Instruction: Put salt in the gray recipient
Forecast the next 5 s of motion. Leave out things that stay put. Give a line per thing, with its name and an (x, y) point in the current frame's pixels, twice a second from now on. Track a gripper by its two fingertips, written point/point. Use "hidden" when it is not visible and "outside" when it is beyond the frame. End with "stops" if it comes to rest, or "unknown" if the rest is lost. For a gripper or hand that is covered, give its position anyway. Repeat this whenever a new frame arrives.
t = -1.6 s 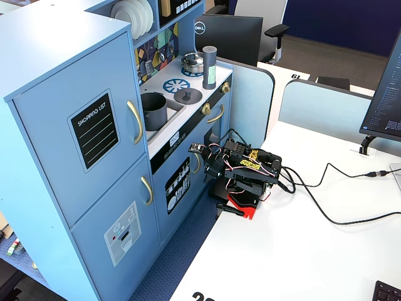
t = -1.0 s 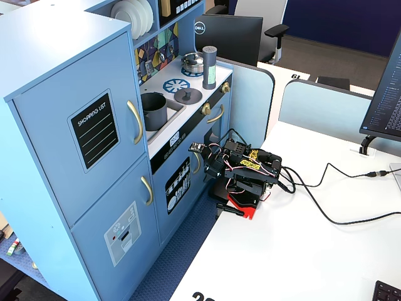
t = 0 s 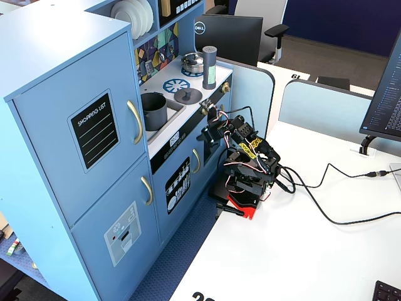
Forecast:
gray cylindrical salt shaker: (209, 68) (209, 68) (209, 68) (209, 68) (209, 68) (209, 68) (209, 68) (209, 68) (209, 67) (205, 61) (194, 58)
black robot gripper: (197, 139)/(200, 137) (202, 112)/(207, 112) (208, 86)/(214, 88) (206, 79)/(216, 81) (203, 77)/(216, 78) (200, 74)/(217, 75) (194, 73)/(214, 71) (198, 71)/(213, 70) (199, 70)/(213, 70) (194, 64)/(210, 63) (181, 62)/(197, 60)

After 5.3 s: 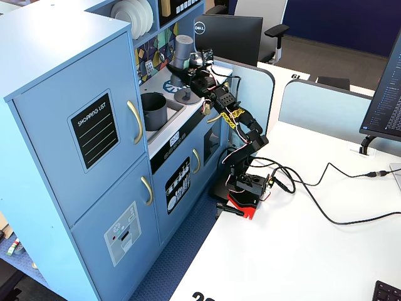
gray cylindrical salt shaker: (180, 61) (160, 69) (151, 73) (146, 77) (143, 81) (144, 85) (144, 85) (144, 83) (145, 82) (144, 77) (150, 69)
black robot gripper: (167, 65)/(182, 63) (144, 74)/(158, 70) (138, 77)/(150, 75) (135, 79)/(146, 79) (134, 79)/(143, 83) (134, 75)/(140, 88) (135, 71)/(139, 90) (137, 69)/(139, 90) (137, 68)/(139, 88) (135, 67)/(141, 81) (140, 67)/(151, 69)

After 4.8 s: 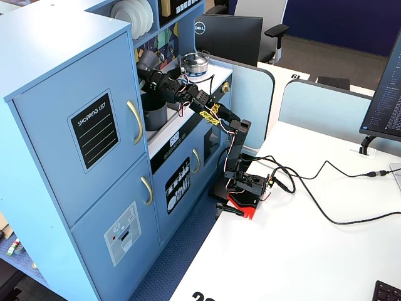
gray cylindrical salt shaker: (143, 72) (160, 63) (177, 54) (202, 48) (203, 57) (204, 62) (204, 66) stops
black robot gripper: (133, 69)/(144, 72) (149, 65)/(162, 65) (165, 60)/(180, 57) (191, 54)/(207, 53) (193, 62)/(208, 61) (194, 67)/(209, 66) (194, 70)/(209, 69) (191, 74)/(210, 71) (189, 77)/(210, 73) (196, 78)/(213, 76) (191, 105)/(203, 103)

